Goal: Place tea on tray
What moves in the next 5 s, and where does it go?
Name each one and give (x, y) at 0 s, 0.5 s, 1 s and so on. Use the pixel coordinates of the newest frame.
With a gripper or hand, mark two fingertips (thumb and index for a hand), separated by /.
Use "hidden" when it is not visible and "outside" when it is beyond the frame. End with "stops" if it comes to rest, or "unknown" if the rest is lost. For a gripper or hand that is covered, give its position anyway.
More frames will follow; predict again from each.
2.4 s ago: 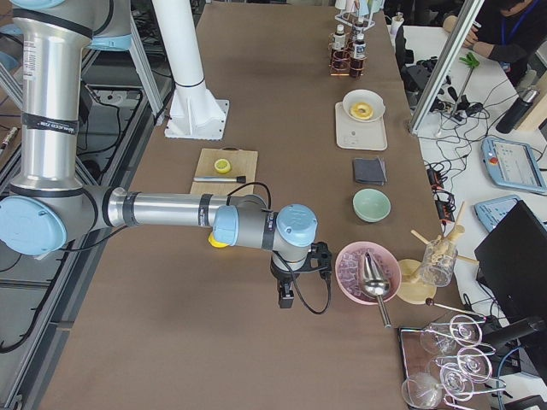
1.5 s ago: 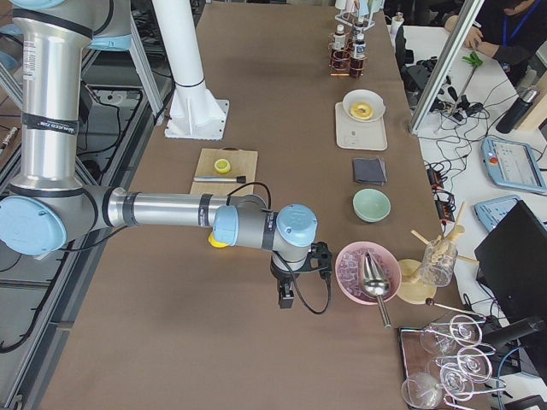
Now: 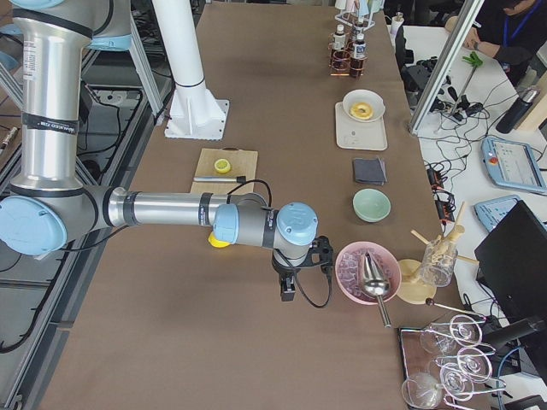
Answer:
robot's left gripper: outside outside outside (329, 2)/(326, 8) (332, 13)/(331, 21) (338, 21)/(337, 29) (339, 23)/(339, 31) (340, 25)/(340, 33) (341, 26)/(341, 34) (342, 29)/(341, 32) (346, 20)/(346, 23)
robot's right gripper: (283, 257)/(286, 288) (292, 240)/(298, 270) (303, 230)/(310, 259) stops

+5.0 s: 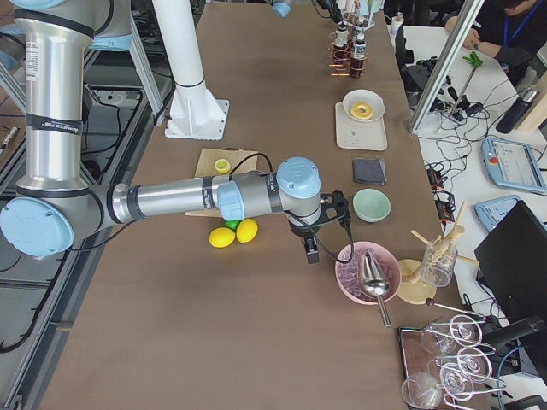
tea bottle with white cap: (340, 42) (344, 21) (342, 19) (329, 42) (313, 70) (297, 97) (294, 103) (293, 105) (293, 105) (293, 105) hidden
robot's left gripper: (346, 21)/(346, 24) outside/(350, 2) outside/(347, 1) (341, 28)/(340, 31) (318, 63)/(315, 67) (299, 81)/(296, 86) (295, 86)/(292, 91) (295, 87)/(292, 91) (297, 78)/(289, 90) (308, 57)/(299, 66) (310, 36)/(304, 44)
robot's right gripper: (305, 229)/(312, 258) (304, 229)/(312, 258) (304, 229)/(312, 258) (305, 229)/(312, 257) (305, 228)/(312, 257) (305, 228)/(313, 257) (305, 228)/(313, 257) (305, 228)/(313, 257) (305, 228)/(313, 256) (309, 219)/(318, 247) (317, 185)/(325, 211)

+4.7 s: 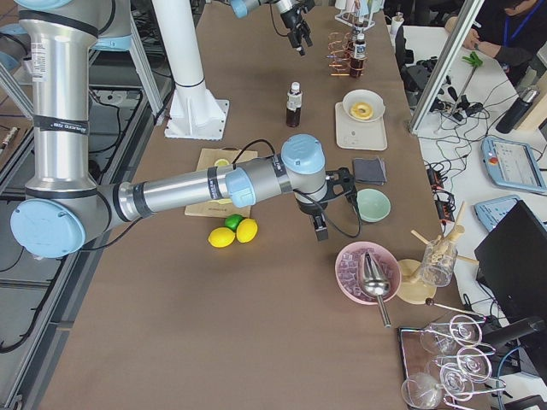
hand on the right: (472, 41)/(465, 44) (472, 41)/(465, 44) (472, 41)/(465, 44) (472, 41)/(465, 44) (472, 41)/(465, 44) (472, 41)/(465, 44) (472, 41)/(465, 44) (472, 41)/(465, 44) (472, 41)/(465, 44) (481, 39)/(476, 41) (503, 34)/(502, 32)
robot's left gripper: (310, 49)/(302, 57) (309, 25)/(303, 33) outside/(301, 2) outside stops
robot's right gripper: (313, 209)/(321, 236) (318, 165)/(325, 189) (317, 116)/(320, 137) (302, 77)/(302, 93) (296, 71)/(295, 84) (297, 77)/(296, 89) (301, 80)/(301, 91) (301, 83)/(302, 93) (301, 85)/(301, 94) stops

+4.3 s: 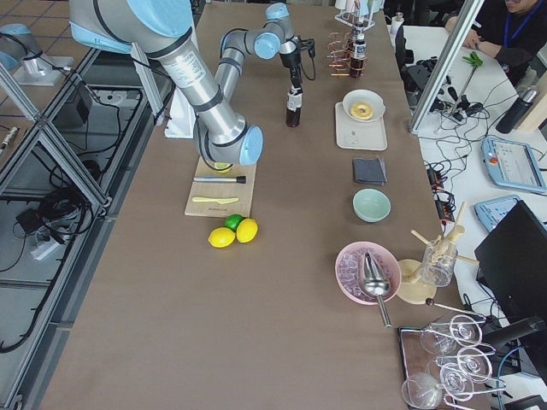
tea bottle with white cap: (293, 105) (297, 104) (301, 103) (314, 105) (344, 112) (362, 118) (362, 121) stops
hand on the right: (472, 41)/(465, 44) (494, 36)/(492, 35) (517, 31)/(518, 26) (532, 28)/(537, 20) outside outside outside outside outside outside outside
robot's right gripper: (300, 85)/(300, 94) (299, 87)/(299, 93) (299, 85)/(299, 89) (321, 83)/(321, 87) (359, 87)/(360, 91) (373, 98)/(373, 103) (372, 105)/(373, 109) (371, 104)/(372, 109) (372, 92)/(375, 105) (378, 95)/(380, 111) (370, 128)/(373, 148)

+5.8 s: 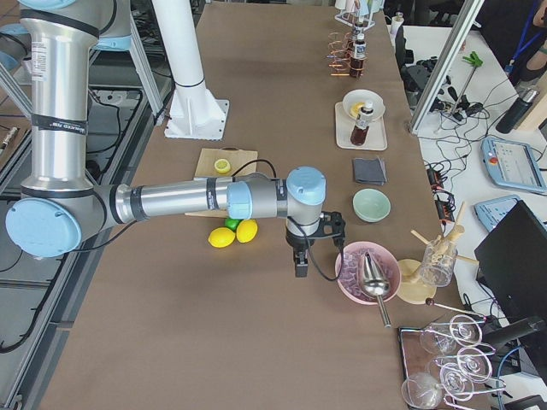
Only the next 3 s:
robot's right gripper: (299, 242)/(302, 270) (283, 268)/(281, 298) (282, 269)/(280, 299) (282, 266)/(280, 296) (282, 264)/(280, 294) (280, 266)/(277, 296) (278, 267)/(275, 297)

